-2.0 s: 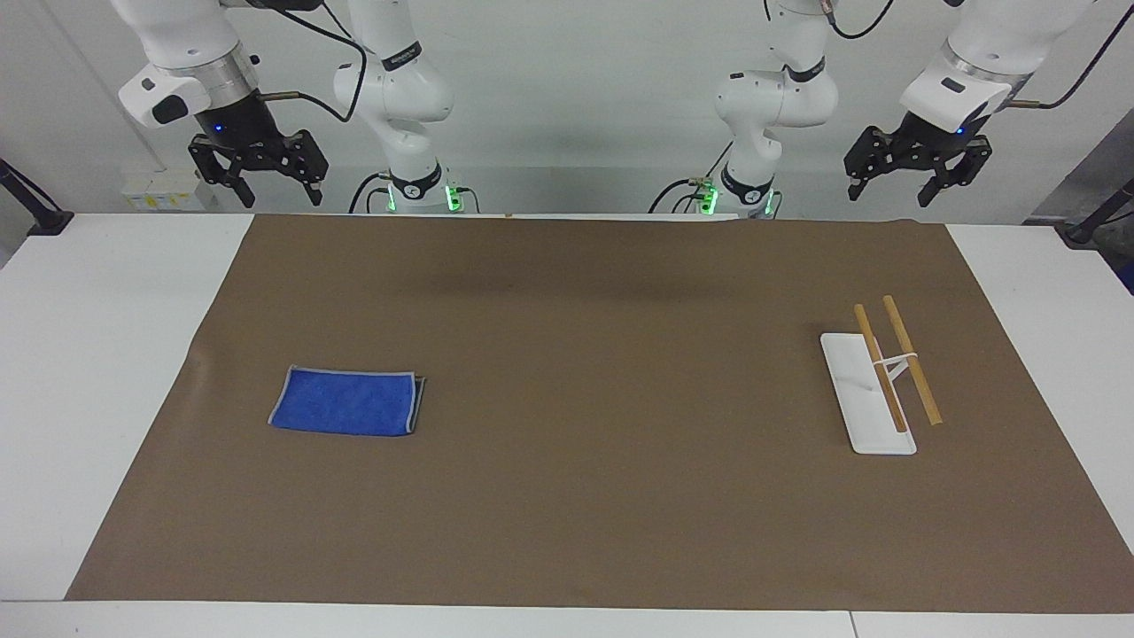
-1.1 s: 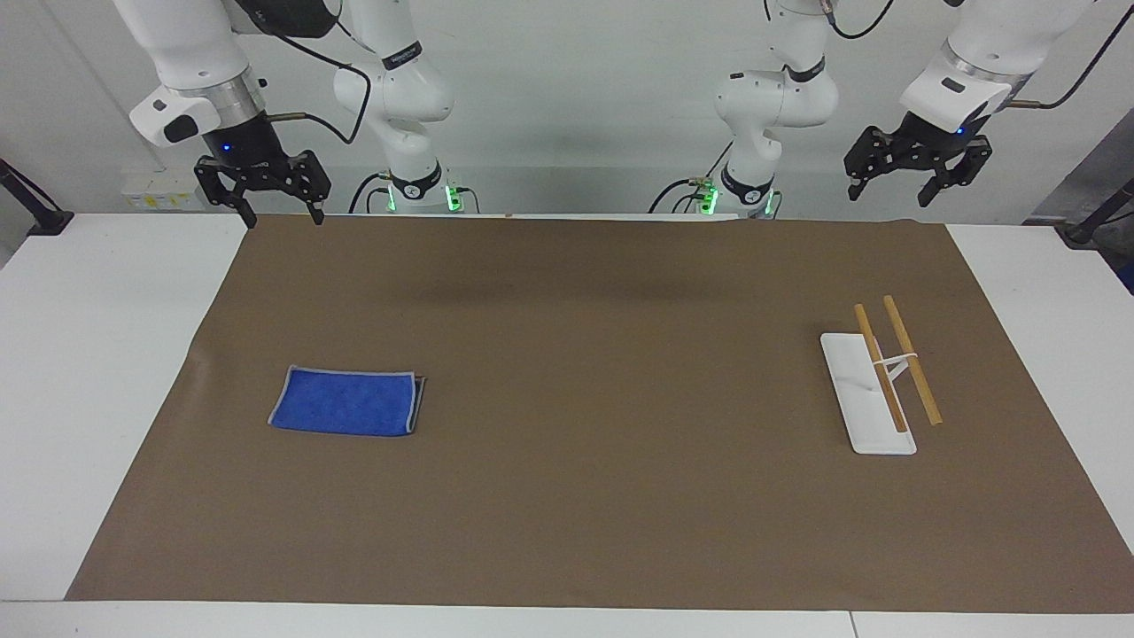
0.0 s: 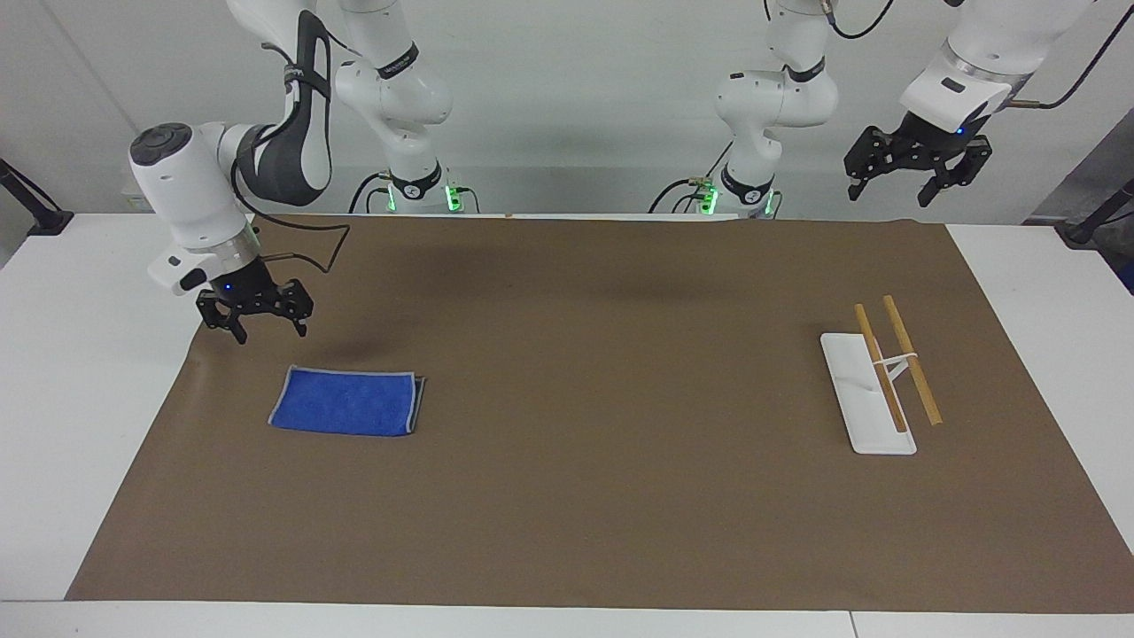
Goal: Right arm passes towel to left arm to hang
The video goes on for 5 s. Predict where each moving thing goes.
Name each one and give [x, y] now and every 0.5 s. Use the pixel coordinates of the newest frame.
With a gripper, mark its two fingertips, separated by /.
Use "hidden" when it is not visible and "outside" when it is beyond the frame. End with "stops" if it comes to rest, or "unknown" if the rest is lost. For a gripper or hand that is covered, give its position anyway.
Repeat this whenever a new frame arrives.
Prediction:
blue towel: [347, 402] [347, 402] [347, 402] [347, 402] [347, 403] [342, 406] [337, 408] [337, 408] [331, 406] [310, 392] [279, 351]
left gripper: [241, 342]/[303, 337] [243, 374]/[303, 367] [252, 396]/[310, 389] [259, 413]/[312, 408] [260, 413]/[311, 410] [270, 417]/[303, 416] [279, 418]/[292, 418] [283, 417]/[291, 417] [275, 408]/[282, 408] [258, 380]/[265, 380] [241, 330]/[248, 330]

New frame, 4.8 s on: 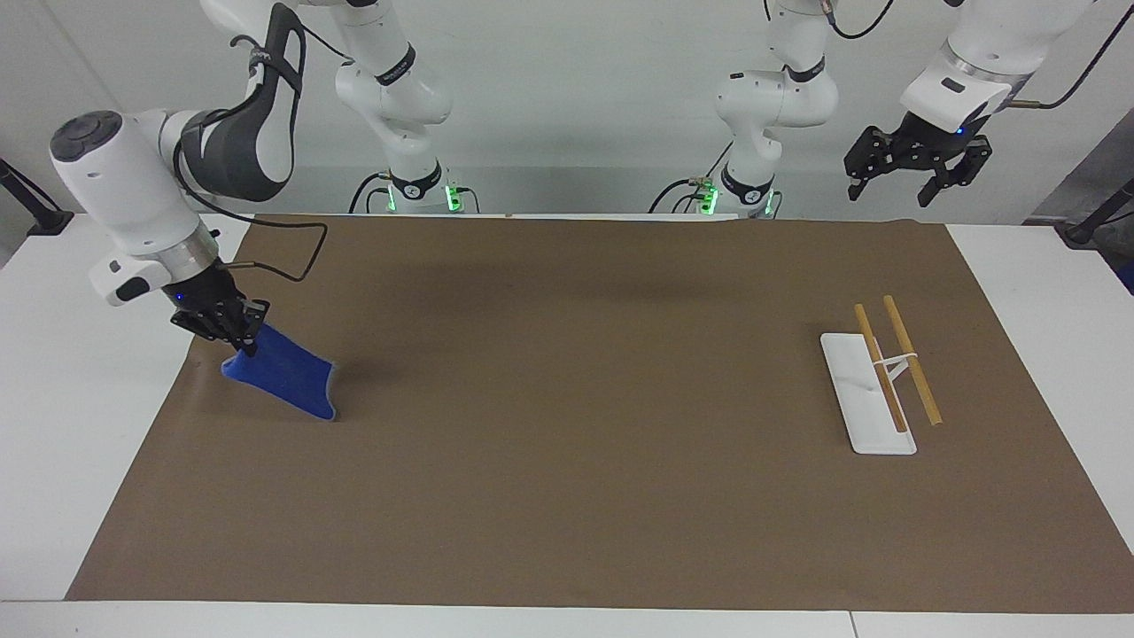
blue towel: [283, 370] [270, 313] [265, 280] [312, 285] [371, 288] [460, 278] [535, 263] [577, 257] [616, 245] [622, 245] [628, 245]
left gripper: [244, 351]/[252, 351] [233, 290]/[240, 290] [227, 255]/[234, 255] [280, 256]/[288, 255] [346, 255]/[353, 253] [438, 241]/[445, 239] [512, 222]/[519, 220] [560, 207]/[567, 205] [603, 190]/[610, 188] [611, 190]/[618, 188] [617, 190]/[624, 189]
right gripper: [852, 198]/[923, 206] [852, 198]/[923, 206] [852, 198]/[923, 206] [852, 198]/[923, 206] [852, 198]/[923, 206] [852, 198]/[923, 206] [852, 198]/[923, 206] [852, 198]/[922, 206] [834, 201]/[899, 210] [782, 236]/[815, 245] [725, 271]/[730, 280]

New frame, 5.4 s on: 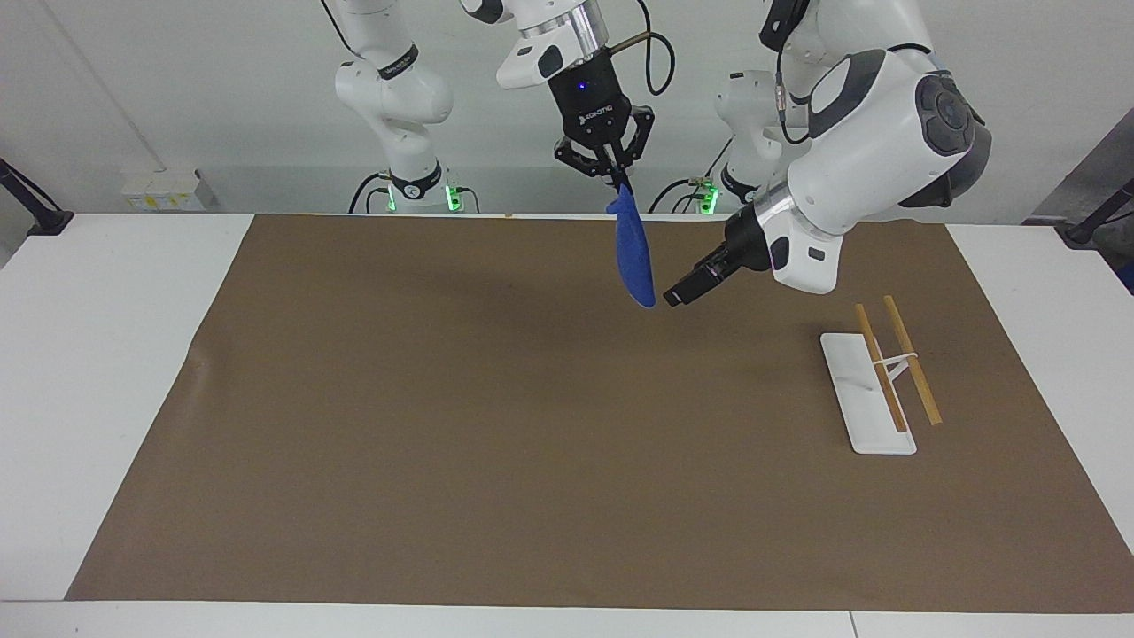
blue towel: [633, 246] [633, 246] [639, 244] [662, 254] [697, 284] [741, 303] [786, 302] [833, 299] [866, 302] [887, 311] [902, 318]
left gripper: [620, 193]/[627, 191] [620, 193]/[627, 191] [621, 194]/[628, 192] [620, 197]/[636, 192] [604, 206]/[643, 192] [566, 225]/[619, 204] [443, 273]/[499, 255] [349, 280]/[405, 265] [295, 262]/[352, 253] [254, 245]/[313, 242] [241, 250]/[300, 248]
right gripper: [666, 296]/[672, 305] [617, 269]/[612, 279] [638, 261]/[634, 267] [665, 261]/[661, 264] [698, 273]/[692, 275] [729, 286]/[722, 286] [777, 286]/[770, 286] [829, 284]/[823, 283] [869, 290]/[865, 286] [898, 300]/[896, 293] [915, 309]/[913, 302]

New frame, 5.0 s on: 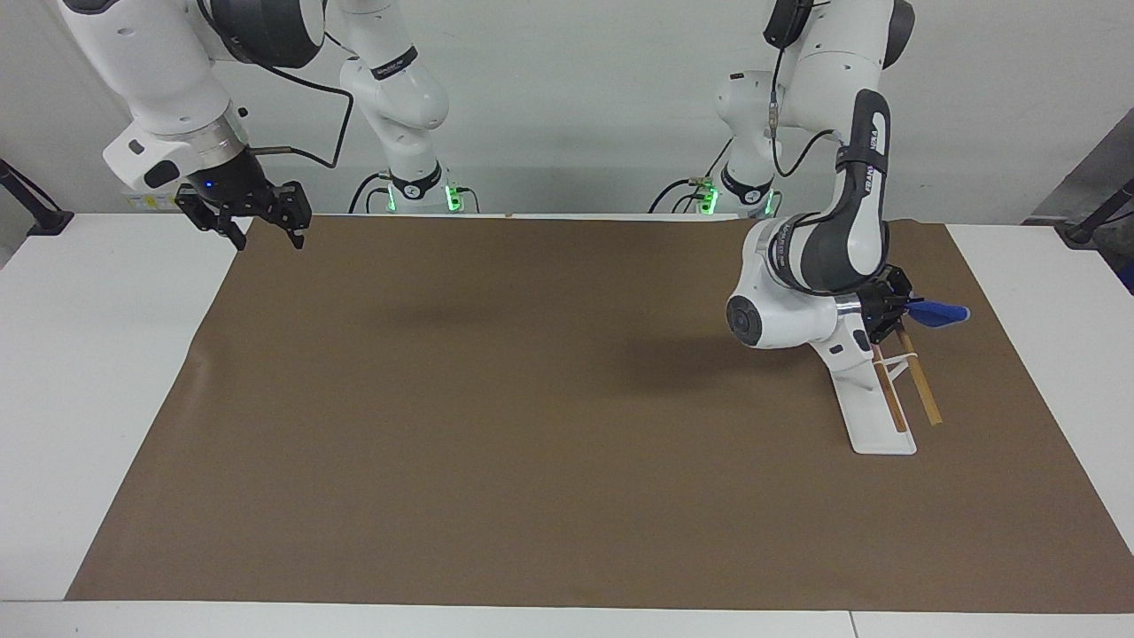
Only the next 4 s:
blue towel: [902, 317] [904, 336] [899, 353] [882, 351] stops
right gripper: [914, 308]/[913, 301] [924, 330]/[924, 323] [927, 361]/[947, 331] [928, 377]/[959, 318] [898, 347]/[957, 296] [873, 317]/[940, 288] [871, 277]/[942, 267] [874, 242]/[943, 243] [870, 225]/[937, 229]

